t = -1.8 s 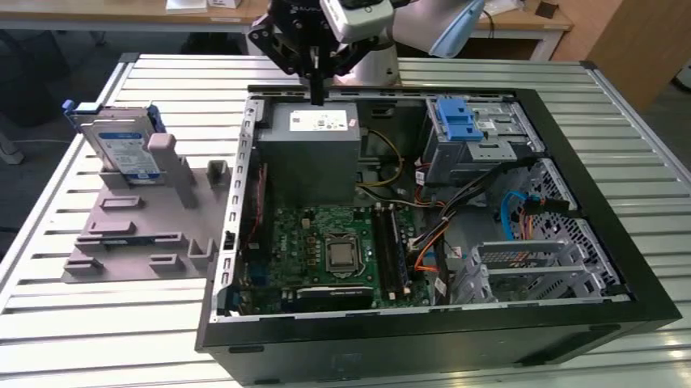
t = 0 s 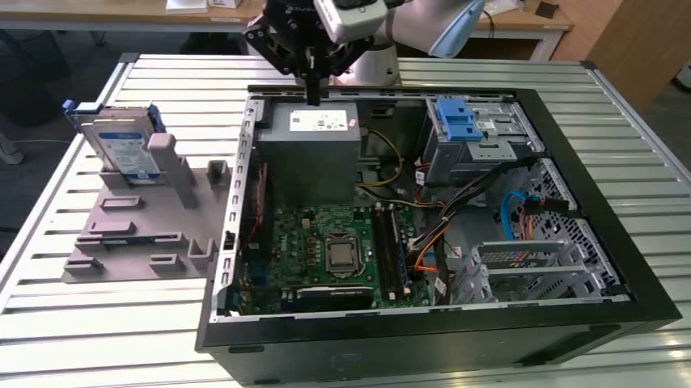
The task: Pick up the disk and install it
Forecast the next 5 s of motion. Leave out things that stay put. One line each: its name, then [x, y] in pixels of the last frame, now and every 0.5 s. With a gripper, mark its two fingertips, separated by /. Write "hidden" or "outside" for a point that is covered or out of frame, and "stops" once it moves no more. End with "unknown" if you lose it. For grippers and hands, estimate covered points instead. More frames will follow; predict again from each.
gripper: [318, 103]/[317, 103] [316, 103]/[316, 103] [315, 103]/[314, 103] [312, 104]/[312, 104] [309, 104]/[309, 104] [306, 104]/[305, 104] [303, 104]/[302, 104] [300, 105]/[300, 105] [297, 105]/[297, 105] stops

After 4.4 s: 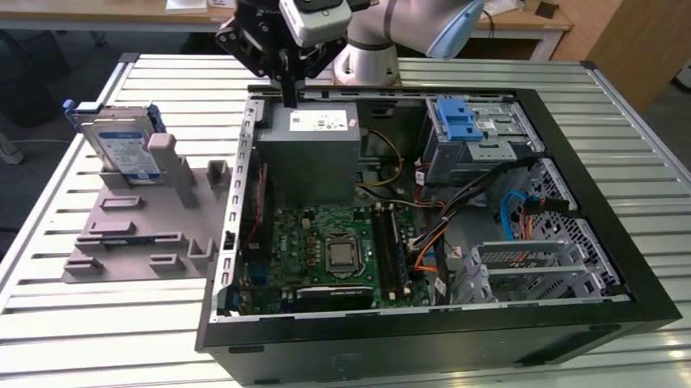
gripper: [295, 105]/[295, 105] [293, 106]/[292, 106] [290, 106]/[290, 106] [287, 107]/[287, 107] [285, 107]/[284, 107] [282, 108]/[282, 108] [279, 108]/[279, 108] [277, 109]/[276, 109] [275, 109]/[274, 109] stops

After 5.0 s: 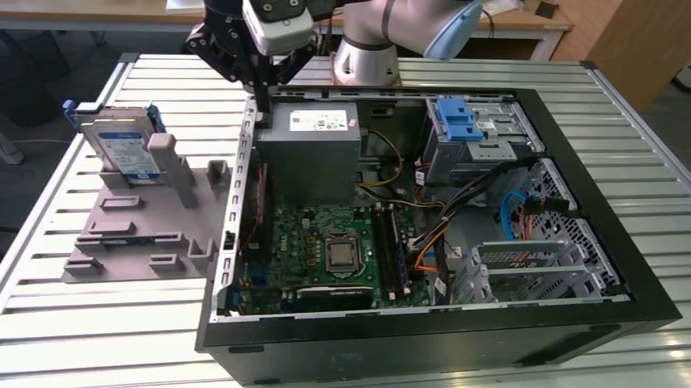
gripper: [270, 110]/[269, 110] [267, 111]/[267, 111] [265, 111]/[264, 111] [262, 112]/[262, 112] [259, 112]/[259, 112] [257, 113]/[256, 113] [254, 113]/[254, 113] [252, 114]/[251, 114] [249, 114]/[248, 114] stops

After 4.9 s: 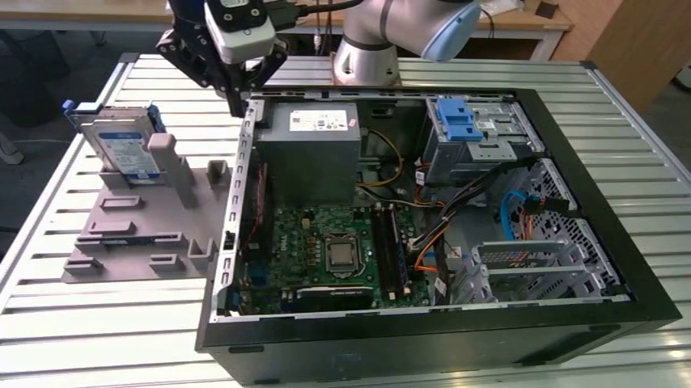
gripper: [244, 115]/[244, 115] [241, 116]/[240, 116] [238, 116]/[237, 116] [235, 116]/[234, 116] [232, 117]/[232, 117] [229, 117]/[229, 117] [227, 118]/[226, 118] [224, 118]/[224, 118] [222, 119]/[221, 119] stops

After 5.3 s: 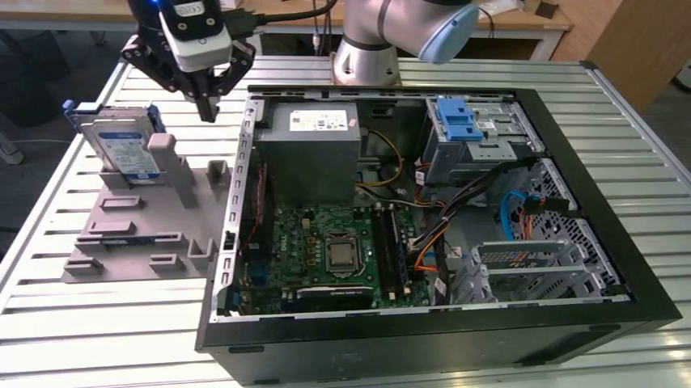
gripper: [215, 120]/[214, 120] [212, 120]/[212, 120] [210, 121]/[209, 121] [207, 121]/[206, 121] [204, 122]/[204, 122] [202, 122]/[201, 122] [199, 123]/[198, 123] [196, 123]/[196, 123] [193, 124]/[193, 124] [191, 124]/[190, 124] [188, 125]/[187, 125]

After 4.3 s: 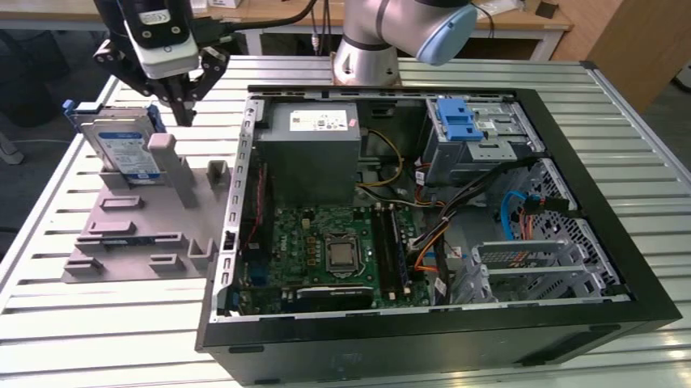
gripper: [192, 124]/[191, 124] [189, 124]/[188, 124] [186, 125]/[186, 125] [184, 125]/[183, 125] [181, 126]/[180, 126] [176, 126]/[175, 126] [169, 126]/[168, 126] [162, 126]/[162, 125] [157, 125]/[157, 125] [153, 126]/[152, 126] [148, 126]/[148, 126]

